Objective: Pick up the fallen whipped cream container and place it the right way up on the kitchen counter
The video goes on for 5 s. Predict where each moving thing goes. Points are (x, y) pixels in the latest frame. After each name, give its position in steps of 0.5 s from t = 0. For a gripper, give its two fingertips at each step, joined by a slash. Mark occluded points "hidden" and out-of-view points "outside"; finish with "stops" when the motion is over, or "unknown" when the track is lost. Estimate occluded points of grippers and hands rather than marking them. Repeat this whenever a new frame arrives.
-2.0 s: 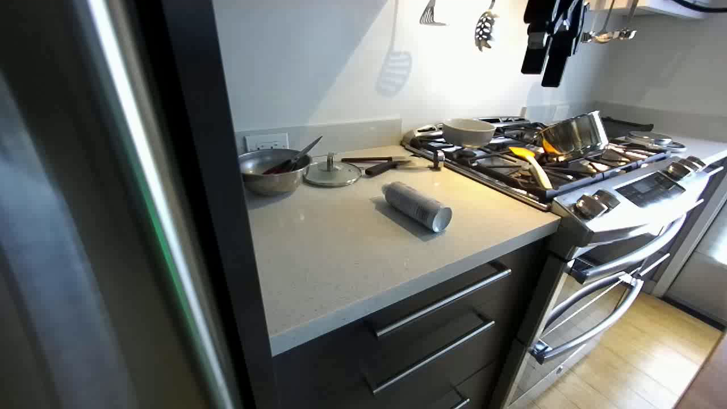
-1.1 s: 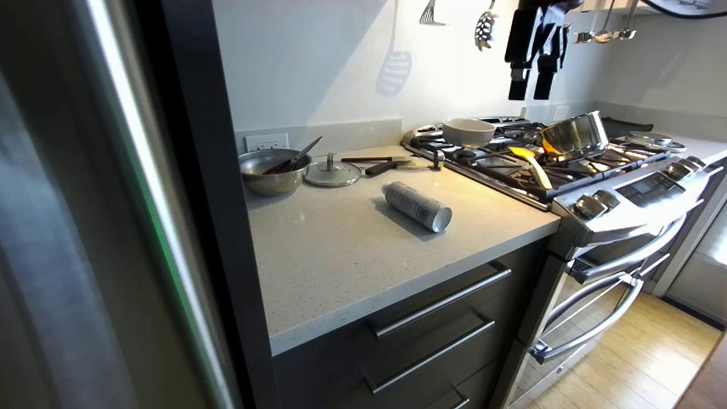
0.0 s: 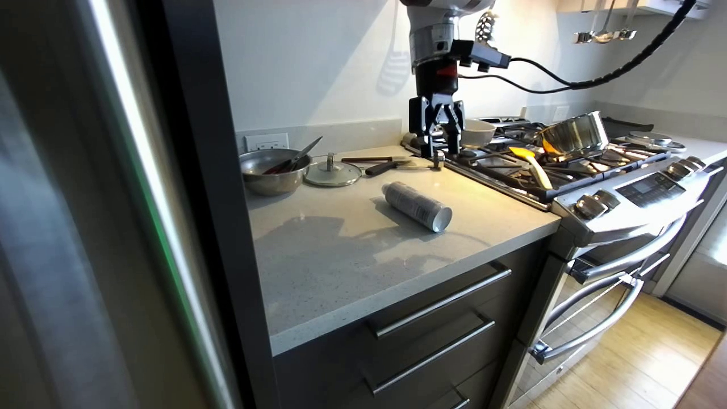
whipped cream can: (417, 207) (417, 207) (417, 207) (417, 207) (417, 207) (414, 208) (415, 206) (417, 204) (418, 204) (417, 201) (399, 184)
gripper: (453, 154)/(429, 158) (456, 157)/(430, 161) (445, 169)/(419, 176) (422, 176)/(397, 182) (416, 184)/(392, 190) (415, 194)/(396, 199) (415, 191)/(392, 198) (407, 189)/(390, 194) (410, 194)/(389, 202) (406, 195)/(391, 200) (390, 172)/(374, 177)

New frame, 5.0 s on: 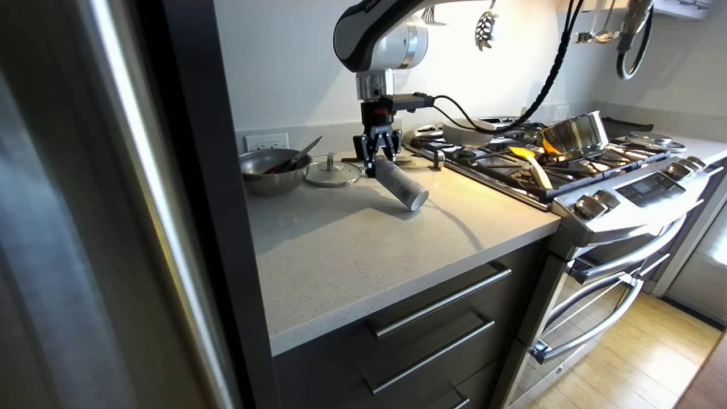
whipped cream can: (399, 184) (390, 169) (390, 164) (409, 163) (423, 155) (422, 158) (422, 166) stops
gripper: (390, 172)/(374, 177) (385, 154)/(367, 159) (383, 146)/(363, 150) (415, 144)/(393, 147) (429, 136)/(405, 138) (428, 139)/(404, 141) (430, 146)/(406, 148) (429, 150)/(403, 152) (436, 148)/(400, 150) (438, 131)/(401, 131) (455, 121)/(418, 120)

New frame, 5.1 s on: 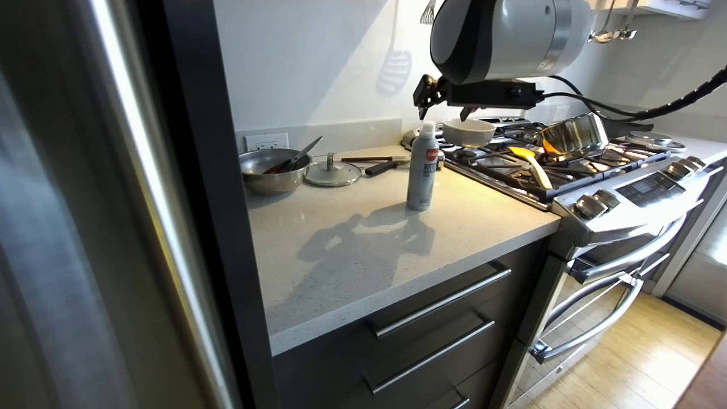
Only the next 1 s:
gripper: (458, 119)/(420, 118) (452, 99)/(414, 97) (448, 90)/(408, 89)

